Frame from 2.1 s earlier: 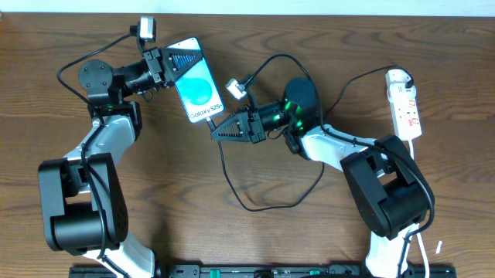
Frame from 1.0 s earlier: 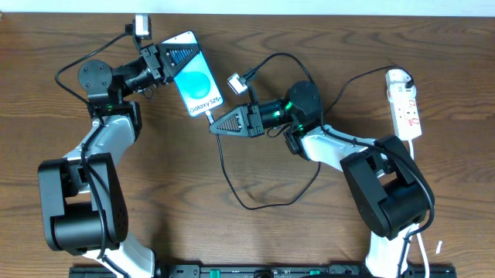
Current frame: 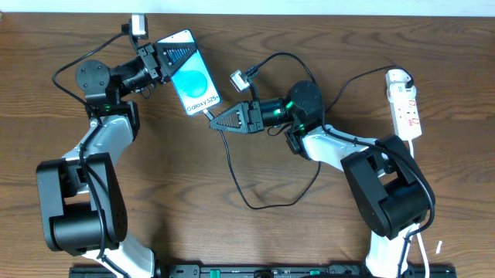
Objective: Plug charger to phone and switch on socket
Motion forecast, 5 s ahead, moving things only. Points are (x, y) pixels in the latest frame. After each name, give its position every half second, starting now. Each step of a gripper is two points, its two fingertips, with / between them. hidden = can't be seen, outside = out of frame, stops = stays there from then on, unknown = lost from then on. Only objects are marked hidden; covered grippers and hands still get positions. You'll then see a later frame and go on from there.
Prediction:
Galaxy phone with blue screen: (189, 72) (189, 70) (190, 67) (185, 64) (176, 61) (176, 61) (181, 63) (183, 66) (183, 66) (186, 66) (187, 69)
robot's left gripper: (198, 48)/(198, 48) (193, 39)/(193, 38) (193, 38)/(193, 37) (192, 39)/(192, 39) (175, 34)/(175, 33) (175, 35)/(175, 35) (179, 37)/(179, 36) (186, 40)/(186, 40) (187, 41)/(187, 40) (190, 41)/(190, 41) (193, 45)/(193, 45)
robot's right gripper: (210, 123)/(210, 123) (211, 115)/(211, 115) (212, 104)/(212, 104) (214, 98)/(214, 98) (210, 106)/(210, 106) (208, 111)/(208, 111) (208, 114)/(208, 114) (208, 114)/(208, 114) (208, 115)/(208, 115) stops

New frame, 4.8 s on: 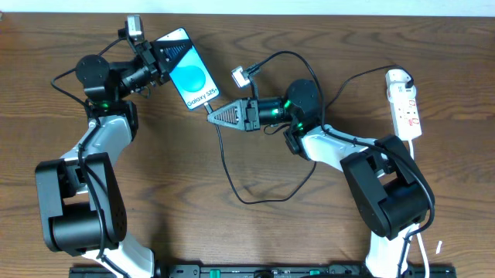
Galaxy phone with blue screen: (187, 69) (187, 69) (189, 69) (187, 74) (175, 75) (168, 75) (175, 87) (185, 108) (186, 126) (181, 138) (176, 142)
black charger cable: (301, 185) (301, 185) (301, 185) (301, 185) (297, 183) (293, 181) (297, 183) (303, 186) (309, 189) stops
robot's left gripper: (192, 44)/(192, 44) (193, 45)/(193, 45) (195, 46)/(195, 45) (204, 53)/(204, 52) (174, 48)/(174, 48) (172, 50)/(172, 49) (175, 54)/(175, 53) (192, 85)/(192, 84) (188, 115)/(189, 114) (182, 122)/(183, 121) (173, 128)/(174, 127)
robot's right gripper: (208, 118)/(208, 118) (208, 118)/(208, 118) (208, 118)/(208, 118) (209, 110)/(207, 110) (210, 114)/(211, 118) (225, 130)/(240, 140) (261, 113)/(291, 118) (279, 113)/(313, 118) (281, 108)/(316, 114) stops

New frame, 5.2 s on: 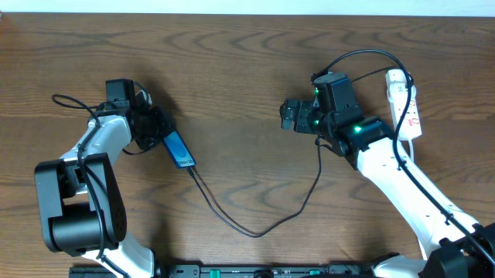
Galaxy phone with blue screen: (174, 143) (174, 143) (175, 143) (176, 144) (176, 144) (178, 145) (181, 145) (184, 145) stops
robot's left gripper: (171, 129)/(173, 127) (169, 130)/(171, 128) (169, 130)/(171, 128) (169, 132)/(172, 130) (169, 133)/(172, 131) (167, 134)/(173, 130) (166, 136)/(174, 130) (166, 137)/(175, 130) (157, 140)/(180, 123) (140, 136)/(171, 126) (141, 121)/(178, 120)

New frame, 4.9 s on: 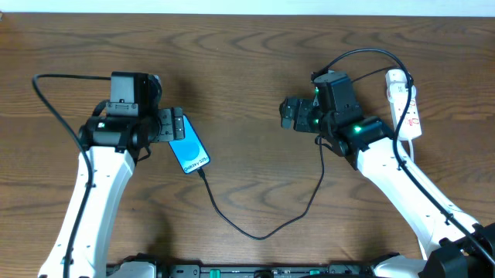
robot's left gripper: (142, 122)/(179, 120) (140, 122)/(178, 121) (140, 123)/(178, 122) (140, 123)/(178, 122) (140, 123)/(178, 122) (133, 119)/(173, 118) (126, 116)/(168, 115) (129, 125)/(170, 125) (130, 137)/(171, 138) (130, 143)/(171, 145) (130, 144)/(171, 146)

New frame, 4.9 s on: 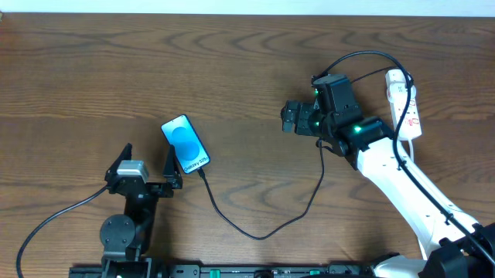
robot's left gripper: (131, 144)/(171, 146) (135, 148)/(174, 151) (141, 153)/(180, 157) stops
robot's right gripper: (282, 111)/(317, 117) (282, 111)/(317, 117) (283, 111)/(317, 117) (283, 111)/(317, 117) (283, 111)/(317, 117) (283, 111)/(317, 117) (283, 111)/(317, 117) (291, 108)/(329, 113) (313, 128)/(350, 135) (330, 144)/(366, 147) (346, 159)/(382, 164)

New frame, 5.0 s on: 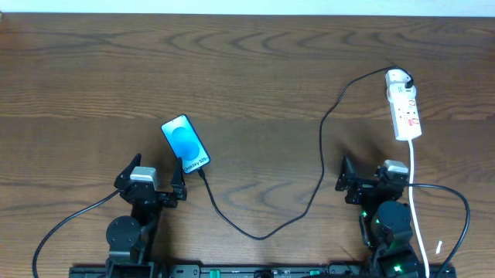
robot's right gripper: (346, 159)/(382, 164) (360, 156)/(401, 160) (365, 156)/(408, 160) (365, 156)/(408, 160) (365, 156)/(408, 160) (365, 156)/(408, 160) (365, 156)/(408, 160) (371, 155)/(415, 161) (373, 153)/(417, 160) (378, 145)/(426, 149) (368, 100)/(415, 100)

